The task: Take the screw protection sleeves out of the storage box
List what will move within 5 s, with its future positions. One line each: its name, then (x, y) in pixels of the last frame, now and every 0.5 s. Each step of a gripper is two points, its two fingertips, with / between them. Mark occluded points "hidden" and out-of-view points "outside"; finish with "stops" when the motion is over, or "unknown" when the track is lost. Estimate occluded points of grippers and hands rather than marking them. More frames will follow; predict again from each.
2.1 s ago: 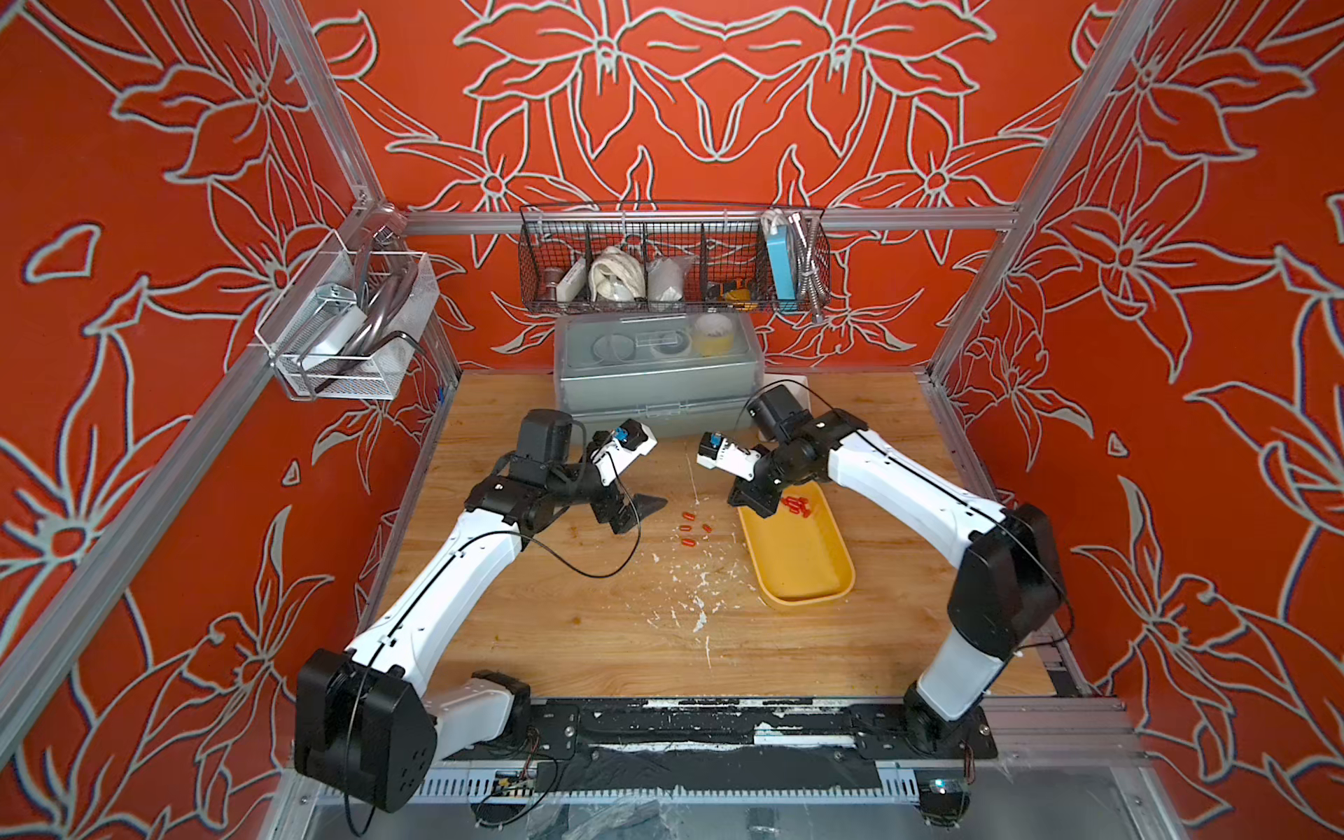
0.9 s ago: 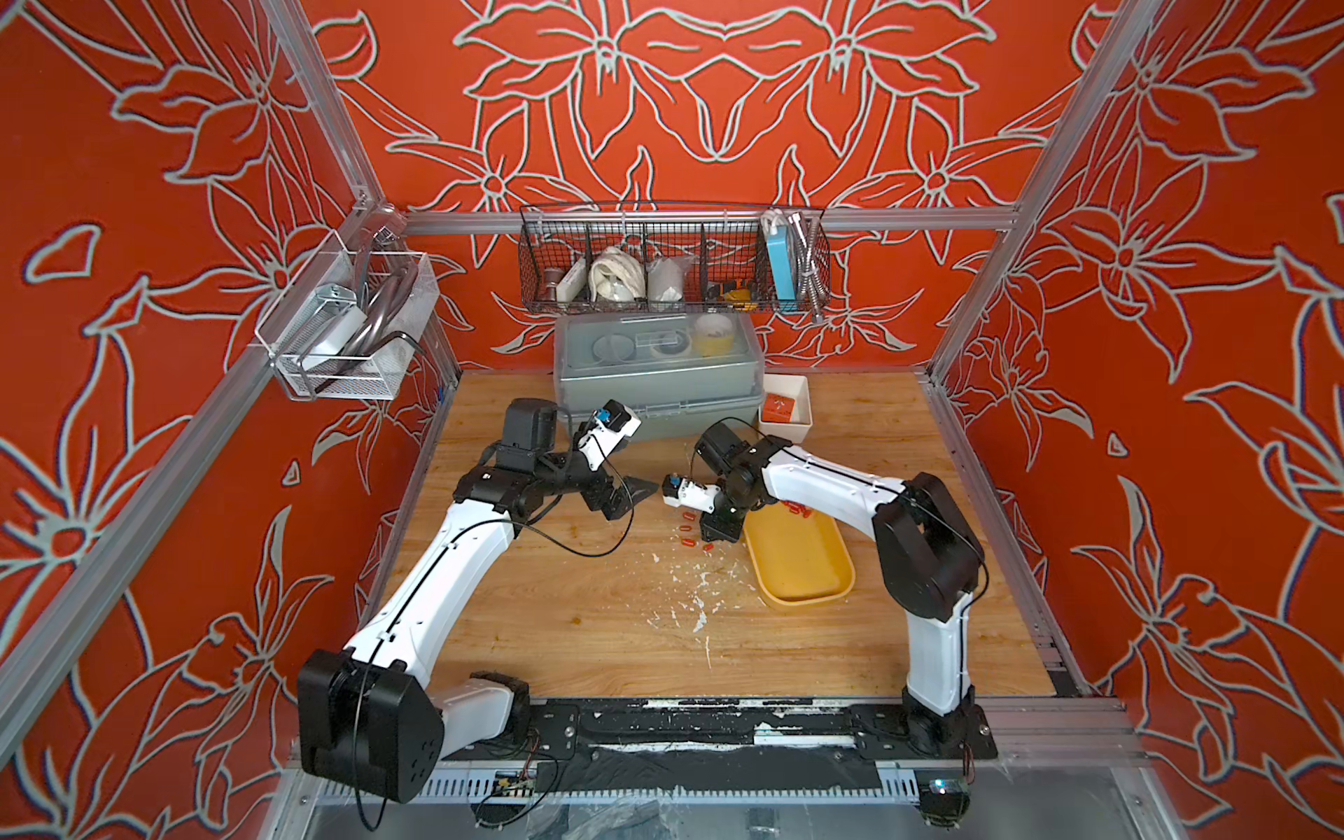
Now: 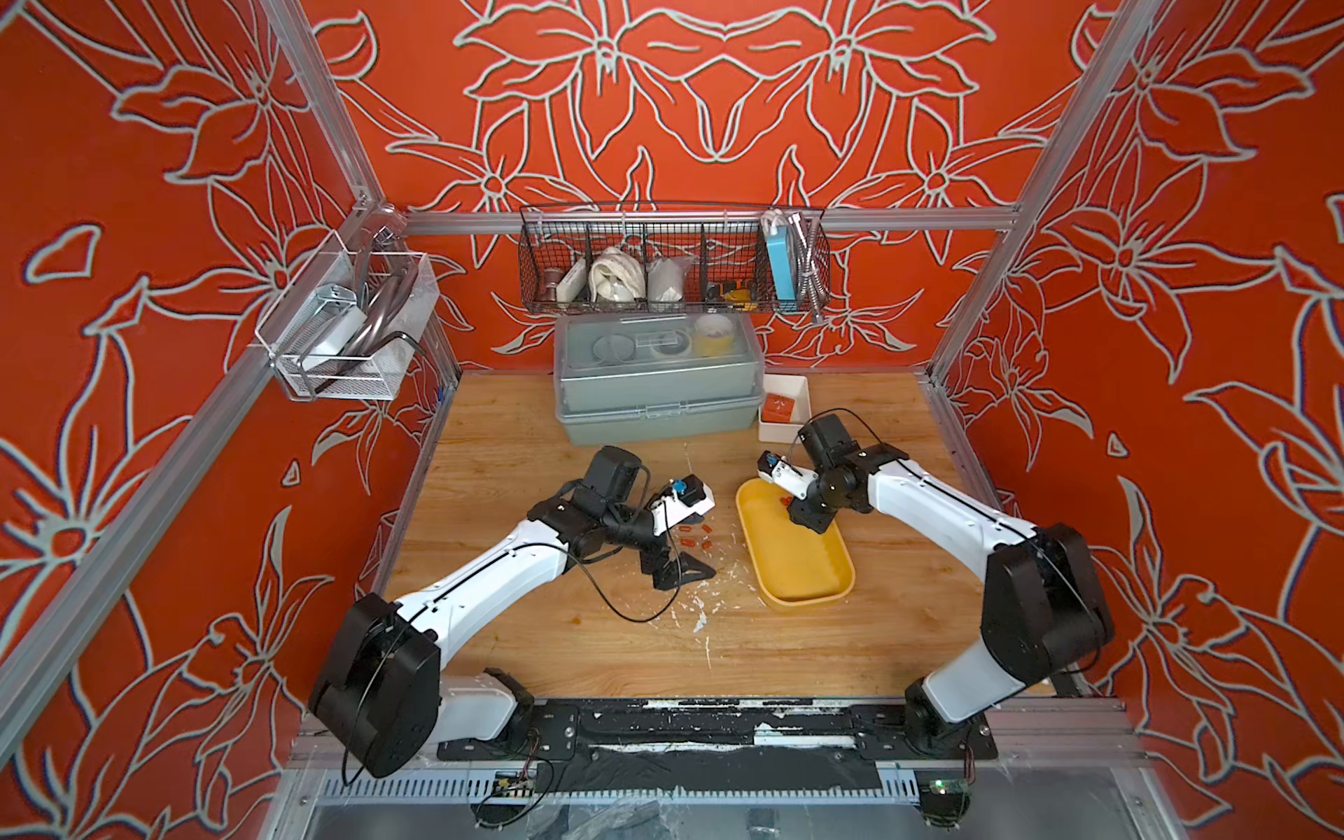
red screw sleeve: hidden hidden hidden hidden hidden (731, 504) hidden hidden (666, 521) hidden hidden
robot's left gripper: (702, 521)/(712, 572) (704, 522)/(713, 575) (704, 521)/(712, 575) (704, 520)/(711, 575) (700, 514)/(710, 570) (674, 475)/(691, 526) (636, 450)/(664, 494) (629, 448)/(658, 492) (633, 452)/(660, 497) (671, 482)/(689, 531) (709, 516)/(724, 565)
robot's right gripper: (795, 518)/(805, 502) (794, 515)/(801, 504) (795, 514)/(798, 509) (795, 509)/(795, 508) (792, 506)/(793, 504) (753, 504)/(753, 503) (699, 509)/(700, 507) (673, 522)/(675, 520) (677, 520)/(682, 512) (753, 507)/(761, 494) (784, 513)/(793, 500)

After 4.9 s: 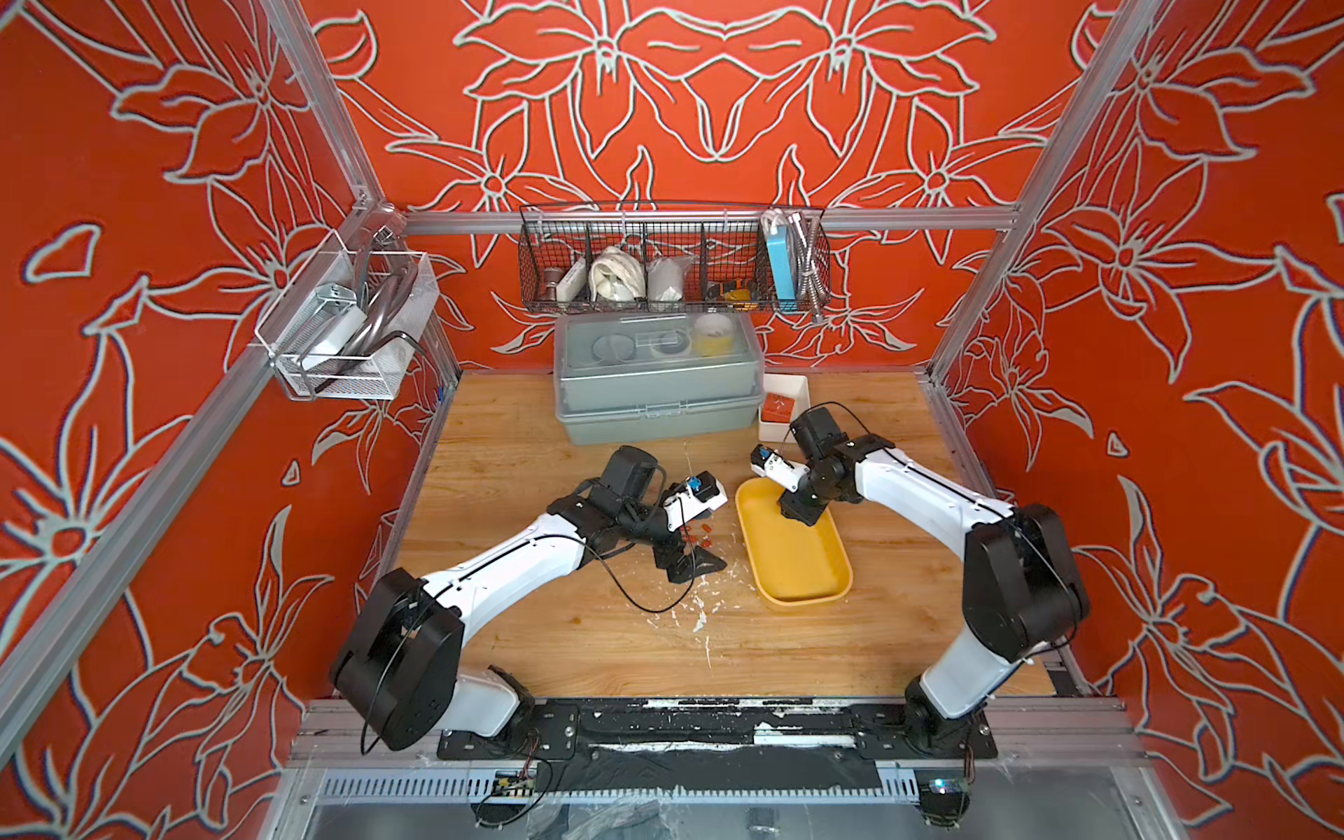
red screw sleeve: hidden hidden hidden hidden hidden (703, 514) (678, 536) (672, 538) (672, 538) hidden hidden
robot's left gripper: (709, 516)/(723, 565) (709, 513)/(722, 565) (709, 512)/(721, 566) (706, 516)/(718, 569) (694, 495)/(711, 547) (619, 486)/(641, 534) (607, 520)/(627, 568) (613, 523)/(633, 570) (639, 528)/(655, 578) (705, 531)/(715, 583) (711, 530)/(722, 582)
robot's right gripper: (785, 513)/(795, 500) (777, 508)/(784, 498) (776, 506)/(780, 500) (778, 500)/(779, 499) (769, 495)/(769, 493) (716, 504)/(717, 502) (676, 533)/(676, 531) (670, 536)/(674, 528) (716, 516)/(722, 503) (789, 513)/(799, 495) (788, 514)/(794, 500)

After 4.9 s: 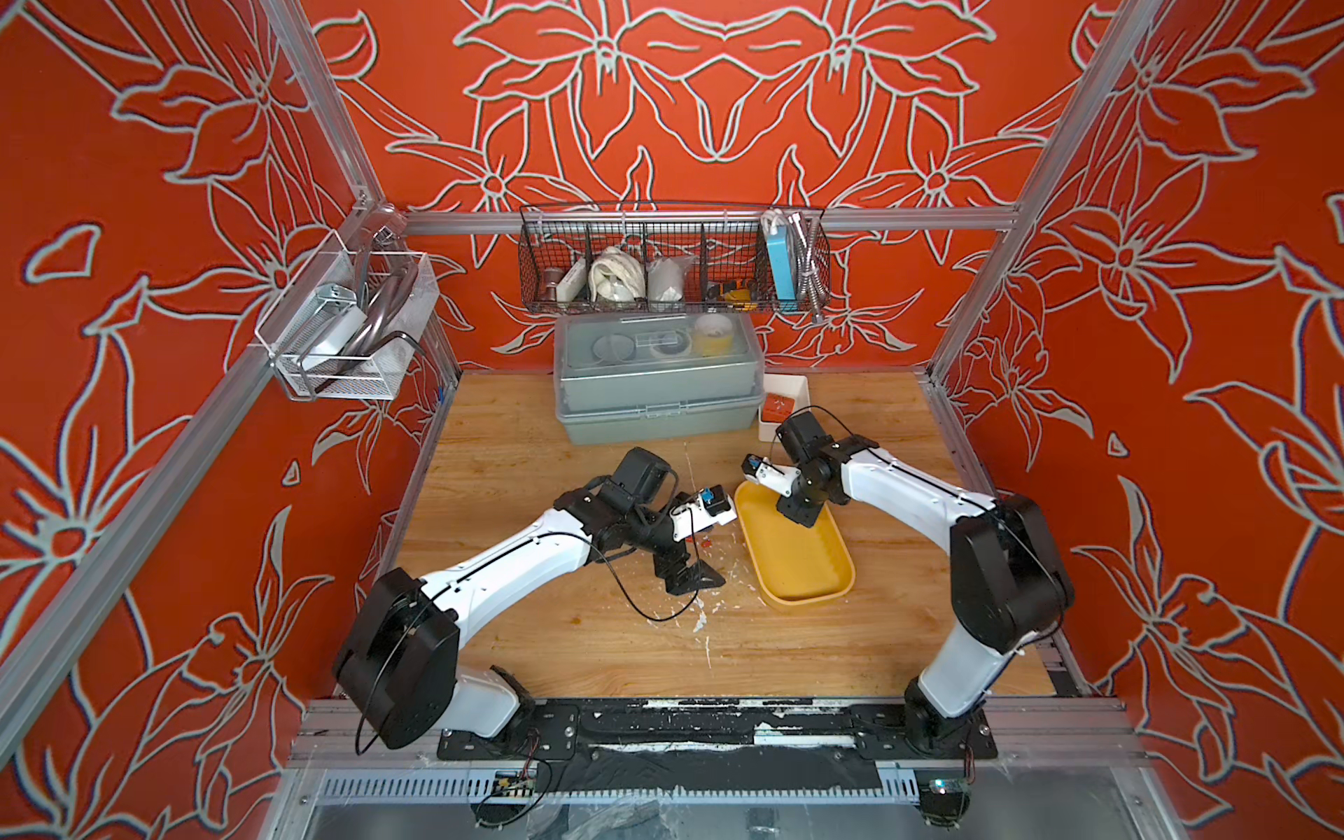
red screw sleeve: hidden hidden hidden hidden (781, 508) (736, 507) hidden hidden (664, 506) stops
robot's left gripper: (711, 530)/(723, 582) (711, 528)/(722, 581) (710, 527)/(720, 582) (708, 528)/(717, 583) (698, 520)/(709, 576) (650, 477)/(672, 527) (629, 468)/(657, 515) (627, 469)/(654, 517) (631, 480)/(656, 530) (647, 487)/(668, 535) (675, 502)/(690, 555)
robot's right gripper: (789, 514)/(796, 498) (790, 512)/(795, 500) (794, 507)/(795, 502) (794, 511)/(795, 509) (791, 513)/(792, 511) (741, 504)/(741, 502) (694, 508)/(695, 507) (675, 505)/(676, 504) (676, 502)/(682, 494) (731, 491)/(739, 477) (799, 520)/(813, 497)

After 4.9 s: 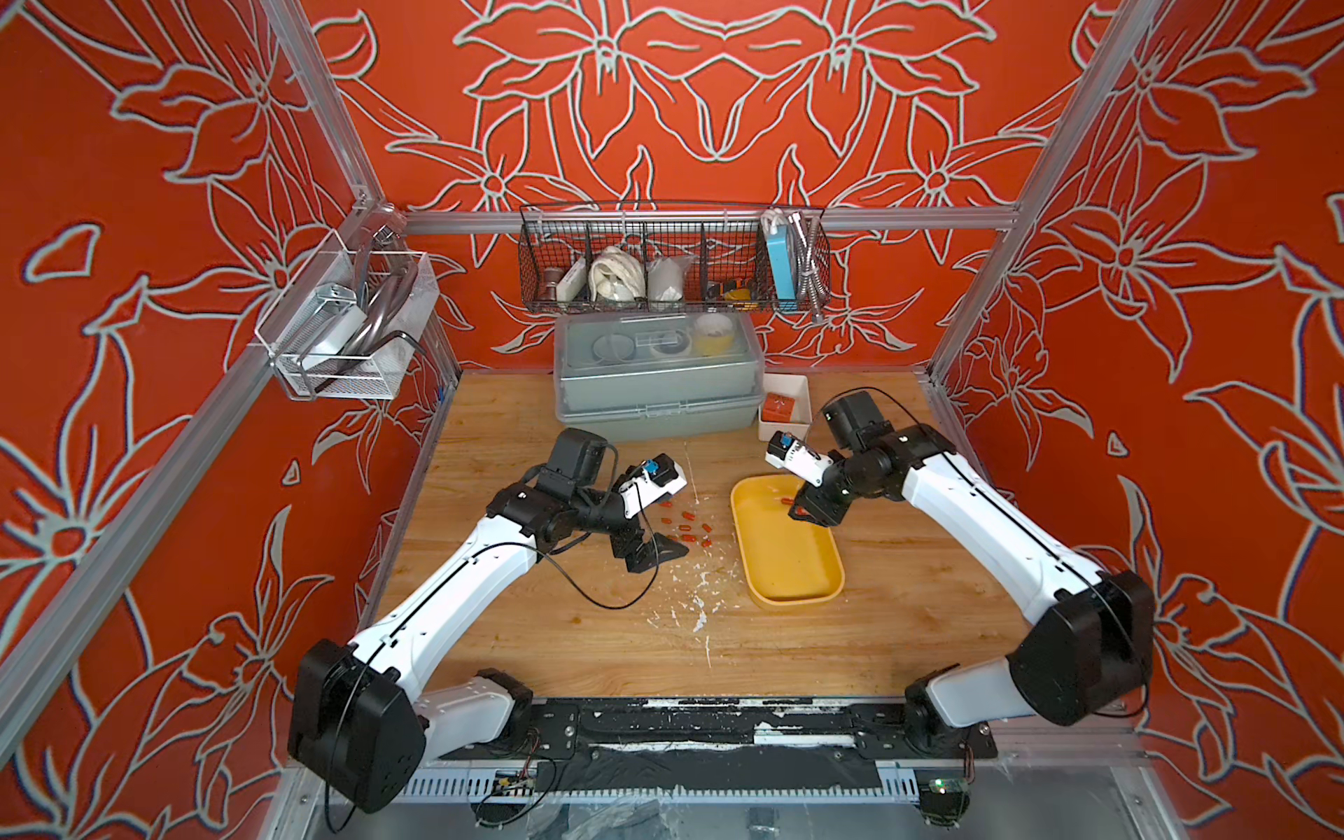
red screw sleeve: (790, 502) (790, 502) (790, 502) hidden hidden hidden hidden hidden (752, 531) (728, 539) (693, 552)
robot's left gripper: (670, 500)/(686, 551) (691, 511)/(704, 562) (698, 513)/(709, 565) (695, 513)/(706, 567) (695, 514)/(705, 568) (694, 516)/(703, 571) (692, 512)/(700, 570) (681, 512)/(690, 569) (668, 512)/(677, 568) (646, 494)/(659, 548) (624, 475)/(643, 526)
robot's right gripper: (792, 514)/(805, 493) (800, 525)/(818, 496) (794, 516)/(808, 492) (788, 506)/(796, 490) (786, 507)/(792, 494) (784, 504)/(787, 498) (782, 509)/(783, 507) (778, 514)/(778, 512) (759, 531)/(759, 530) (727, 536)/(728, 535) (691, 557)/(691, 555)

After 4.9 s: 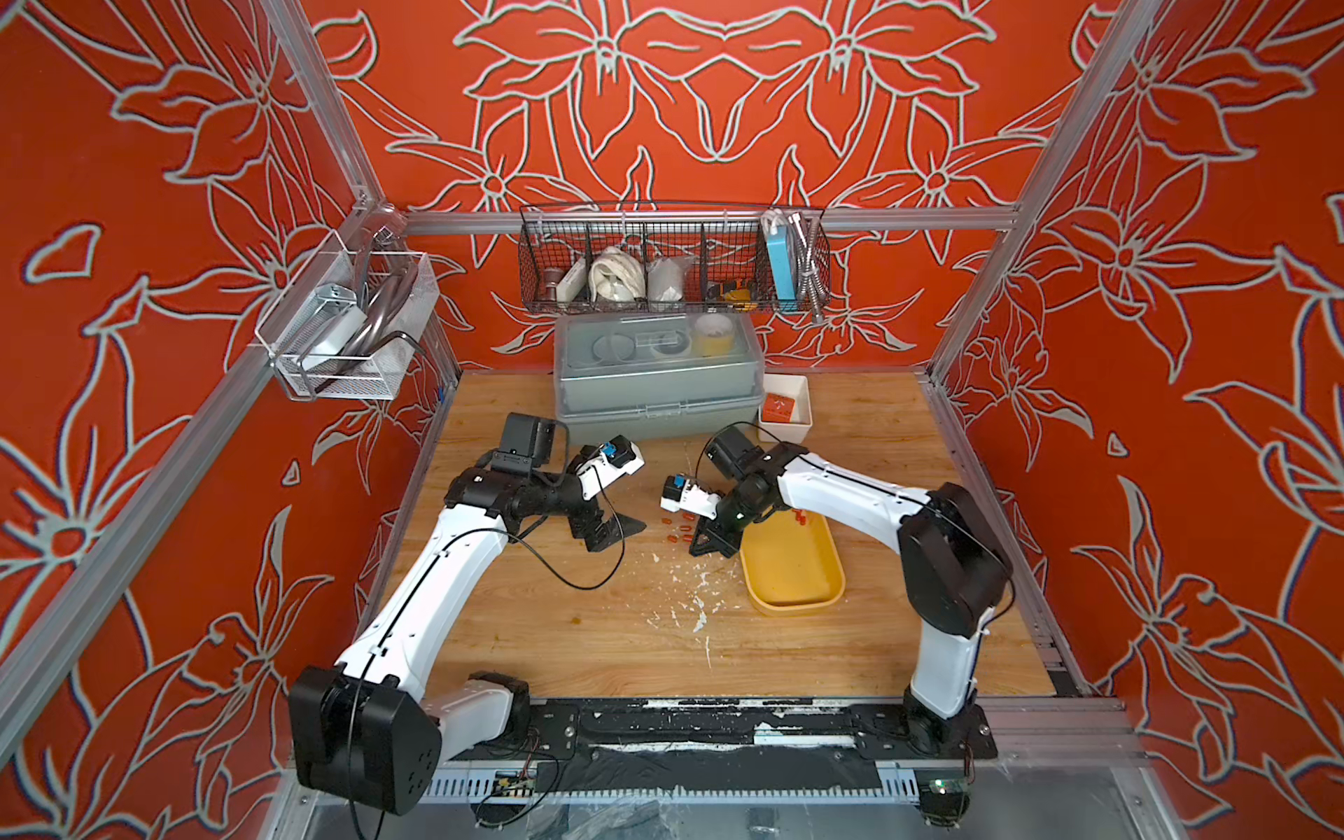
robot's left gripper: (624, 475)/(644, 526) (622, 480)/(641, 533) (634, 498)/(649, 550) (681, 511)/(693, 562) (695, 525)/(706, 578) (694, 528)/(702, 583) stops
robot's right gripper: (693, 552)/(693, 550) (690, 554)/(693, 545) (707, 526)/(712, 510) (783, 536)/(793, 516) (791, 538)/(807, 514) (793, 524)/(802, 509) (793, 513)/(800, 499) (796, 510)/(799, 503) (792, 511)/(793, 510) stops

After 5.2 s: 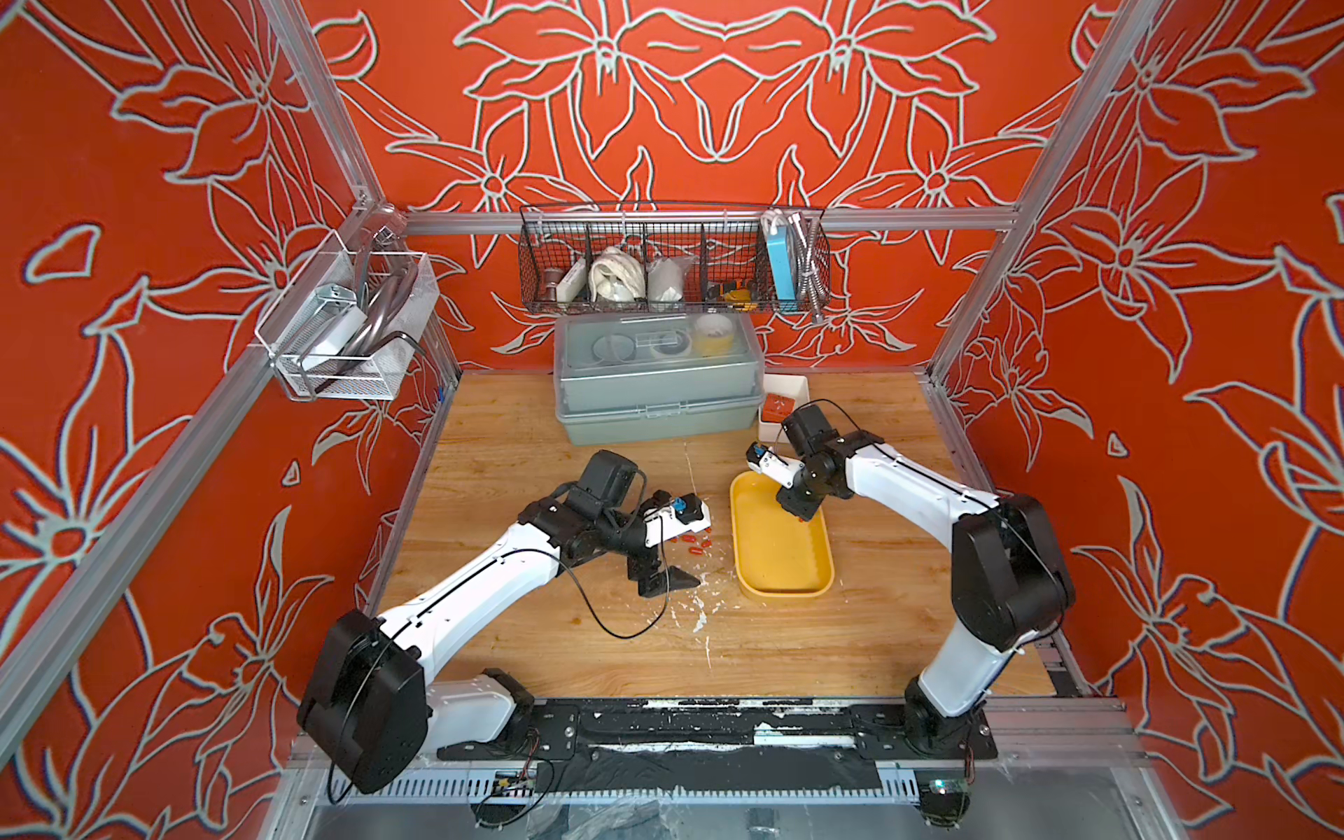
red screw sleeve: hidden hidden hidden hidden hidden (738, 511) (701, 506) hidden (693, 506) hidden hidden
robot's left gripper: (691, 526)/(698, 583) (691, 527)/(697, 584) (691, 527)/(697, 584) (690, 528)/(696, 585) (690, 528)/(695, 585) (641, 474)/(660, 525) (624, 466)/(649, 515) (627, 467)/(650, 517) (651, 483)/(669, 533) (685, 514)/(695, 566) (683, 516)/(692, 569)
robot's right gripper: (786, 506)/(794, 494) (793, 512)/(799, 499) (792, 503)/(795, 494) (790, 505)/(791, 503) (783, 509)/(783, 508) (736, 515)/(736, 513) (696, 499)/(697, 498) (690, 503)/(696, 497) (736, 497)/(744, 483) (791, 572)/(795, 561) (831, 564)/(832, 556)

